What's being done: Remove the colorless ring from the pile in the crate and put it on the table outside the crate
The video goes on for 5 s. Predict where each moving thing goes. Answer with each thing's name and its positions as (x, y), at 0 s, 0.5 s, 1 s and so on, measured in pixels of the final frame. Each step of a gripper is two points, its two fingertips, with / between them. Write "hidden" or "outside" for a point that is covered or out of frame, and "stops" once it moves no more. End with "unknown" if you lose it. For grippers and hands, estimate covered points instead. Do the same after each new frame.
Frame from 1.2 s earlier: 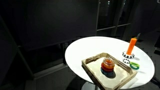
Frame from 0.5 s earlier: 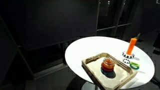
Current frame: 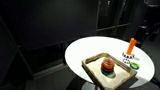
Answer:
clear plastic ring: (109, 62) (109, 62) (109, 62) (109, 62) (109, 62) (109, 62) (109, 62) (109, 62) (109, 62) (109, 61) (111, 59)
gripper: (152, 41)/(140, 47) (130, 43)/(120, 47) (127, 44)/(117, 47) (126, 49)/(117, 53) (122, 55)/(113, 60) (120, 58)/(112, 63) (115, 59)/(107, 63) (113, 59)/(105, 63) (113, 59)/(105, 64) (112, 60)/(105, 64) (112, 59)/(104, 63)

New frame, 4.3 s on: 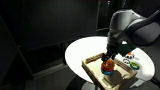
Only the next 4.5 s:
clear plastic ring: (109, 62) (111, 60) (113, 58) (122, 57) (133, 58) (136, 59) (137, 62) (138, 65) (139, 67) (140, 68)
gripper: (113, 60)/(105, 64) (112, 60)/(104, 64) (115, 56)/(107, 60) (126, 55)/(118, 58) (138, 57)/(129, 59) (141, 59)/(130, 60) (142, 62)/(131, 63) (142, 63)/(131, 64) (141, 63)/(130, 64) (145, 59)/(134, 60)

